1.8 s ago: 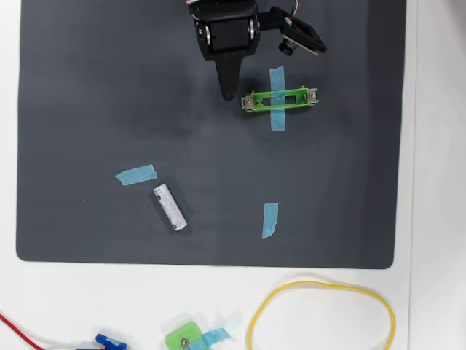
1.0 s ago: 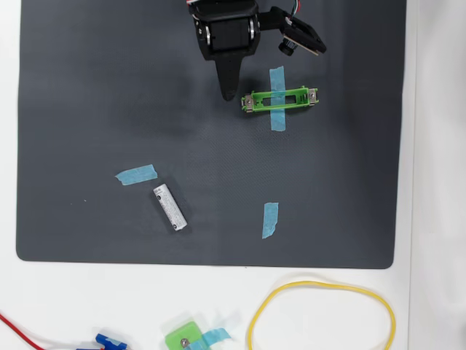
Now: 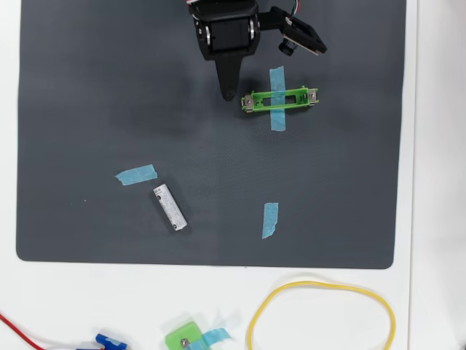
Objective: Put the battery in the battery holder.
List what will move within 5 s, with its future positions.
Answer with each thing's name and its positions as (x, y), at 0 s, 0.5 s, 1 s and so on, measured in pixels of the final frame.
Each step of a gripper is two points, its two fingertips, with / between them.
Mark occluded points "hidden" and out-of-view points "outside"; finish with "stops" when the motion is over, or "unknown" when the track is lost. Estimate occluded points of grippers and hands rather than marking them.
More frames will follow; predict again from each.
white AA battery: (170, 207) (170, 207) (170, 207) (170, 207) hidden (170, 207) hidden (130, 229) hidden hidden hidden
gripper: (229, 101)/(229, 101) (237, 126)/(237, 126) (246, 178)/(220, 209) (210, 205)/(179, 229) (191, 175)/(159, 199) (192, 180)/(159, 206) (190, 199)/(159, 222) (181, 202)/(147, 221) (152, 223)/(115, 239) (152, 205)/(147, 207) (170, 192)/(165, 195)

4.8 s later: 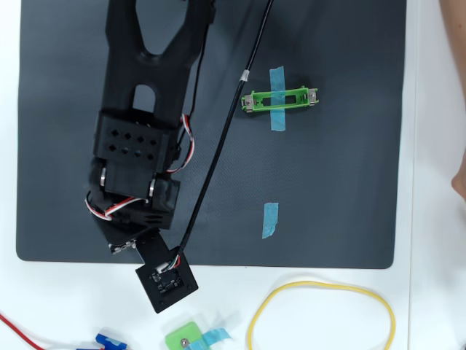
white AA battery: hidden hidden (260, 129) (288, 114) (293, 112) (288, 113) (275, 109) (280, 101) (284, 94) (288, 87) (288, 90)
gripper: (153, 204)/(147, 206) (224, 165)/(220, 170) (263, 122)/(263, 128) (292, 106)/(293, 111) (294, 95)/(295, 101) (291, 98)/(292, 104) (278, 93)/(278, 99) (277, 86)/(277, 92) (288, 77)/(290, 83) (288, 71)/(289, 76) (292, 76)/(293, 81)

